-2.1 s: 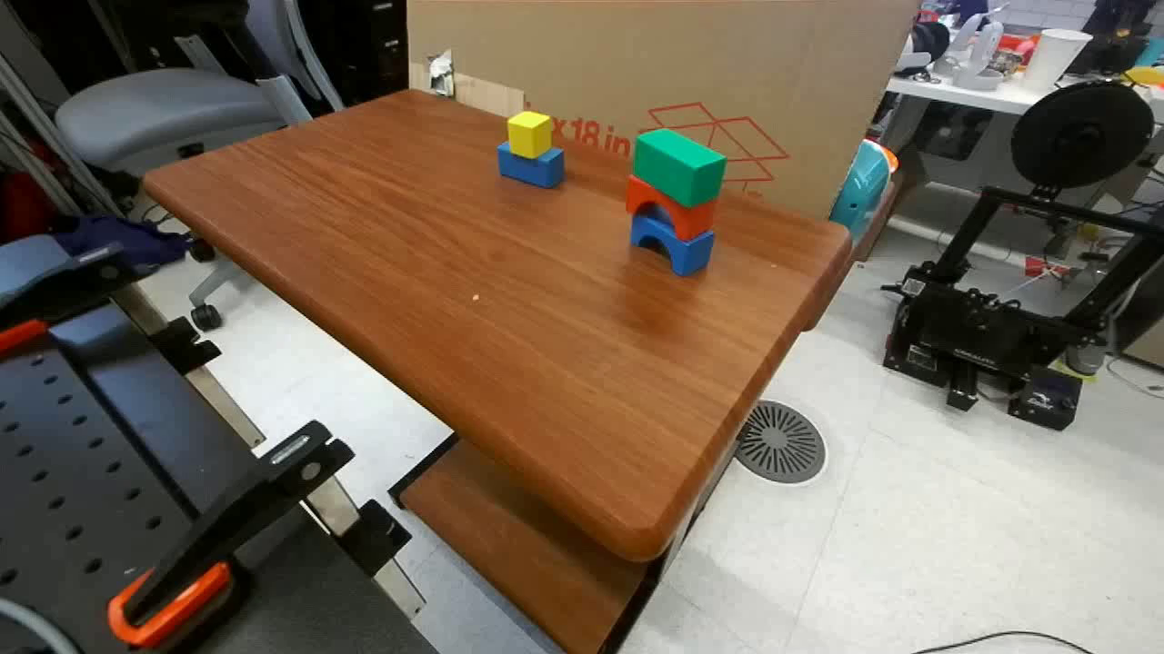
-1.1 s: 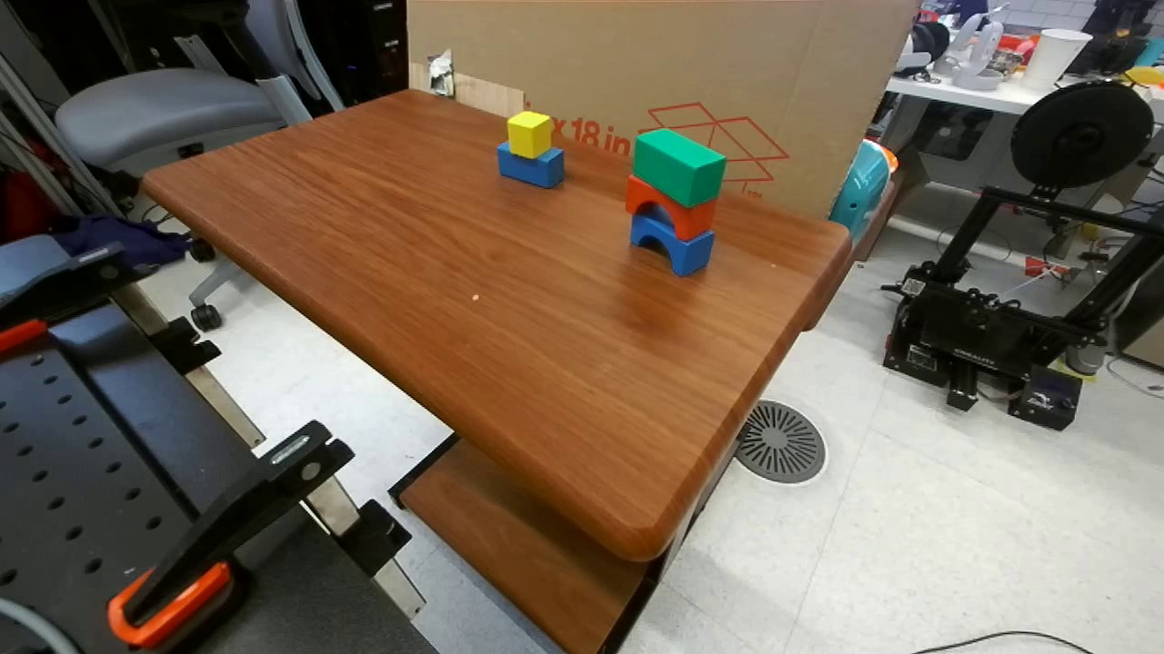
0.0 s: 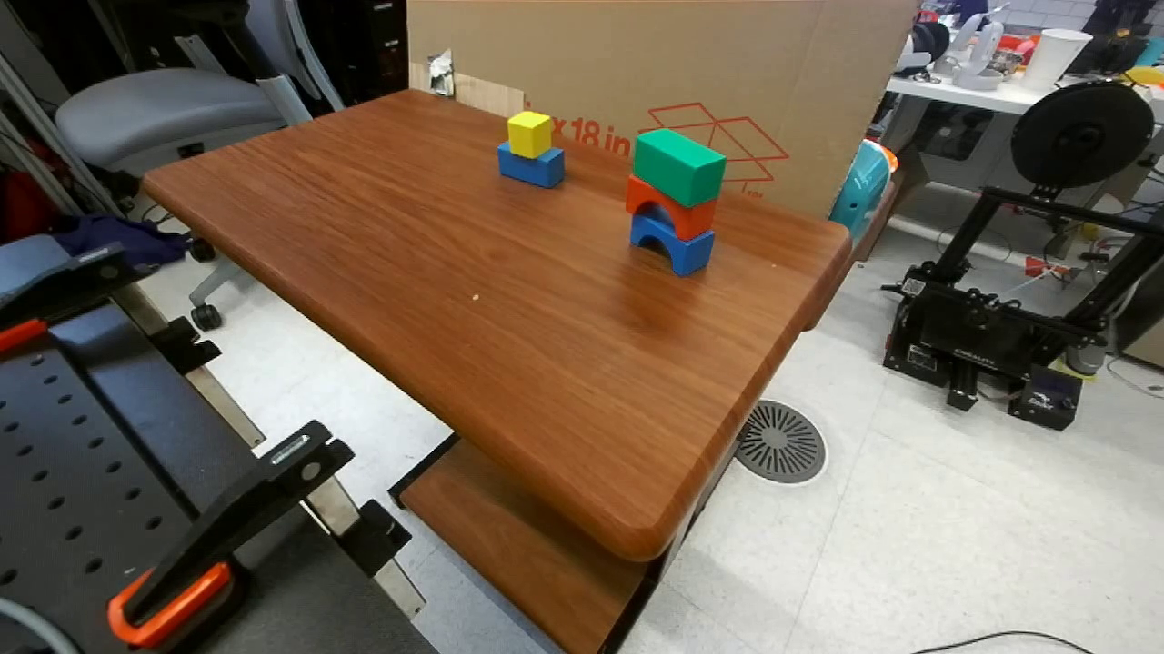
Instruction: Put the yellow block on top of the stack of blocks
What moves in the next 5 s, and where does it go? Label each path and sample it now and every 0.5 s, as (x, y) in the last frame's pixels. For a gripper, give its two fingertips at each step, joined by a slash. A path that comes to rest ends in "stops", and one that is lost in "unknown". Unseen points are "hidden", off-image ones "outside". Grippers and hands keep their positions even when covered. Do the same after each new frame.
yellow cube block: (529, 134) (529, 134) (529, 134) (529, 134) (529, 134) (529, 134) (529, 134) (529, 134) (529, 134) (530, 127) (534, 104)
black robot gripper: outside outside outside outside (438, 67)/(507, 93) (450, 78)/(519, 103) (465, 92)/(534, 116) (477, 107)/(542, 128) (488, 121)/(548, 140) (498, 124)/(550, 139) (507, 104)/(546, 114)

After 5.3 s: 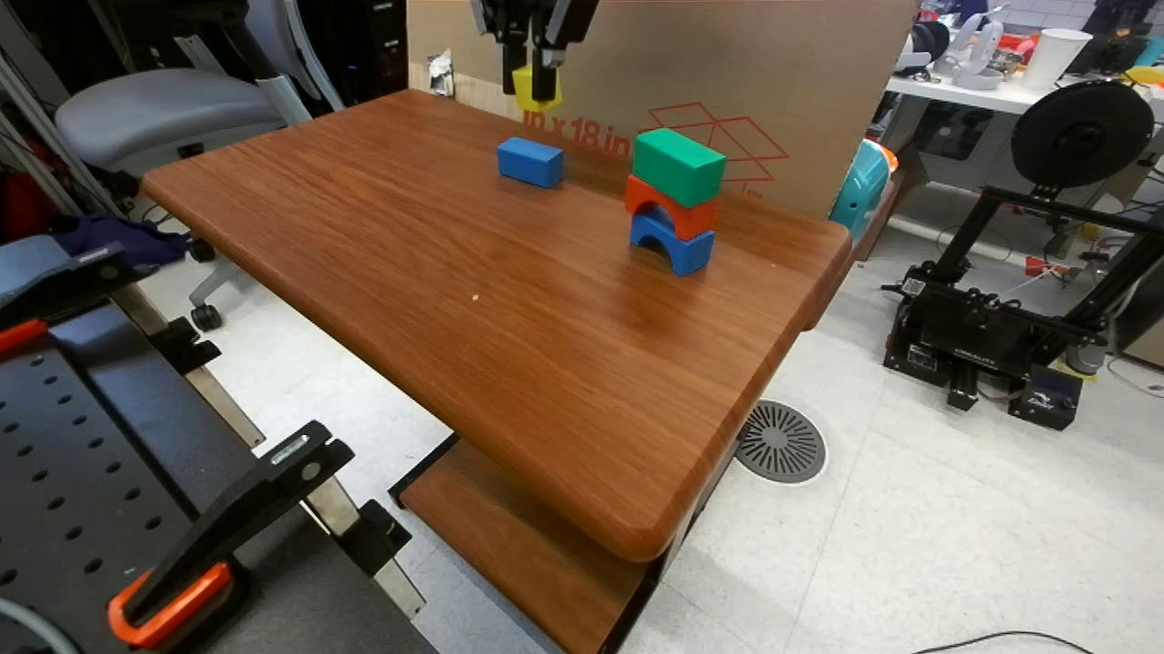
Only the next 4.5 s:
yellow cube block: (536, 89) (542, 25) (593, 31) (673, 36) (721, 63) (718, 88) (688, 108) (682, 121) stops
black robot gripper: (513, 91)/(544, 98) (511, 29)/(547, 38) (560, 35)/(597, 47) (634, 41)/(675, 55) (680, 66)/(723, 84) (679, 89)/(721, 109) (653, 108)/(691, 128) (648, 104)/(698, 131) (632, 59)/(719, 104) outside

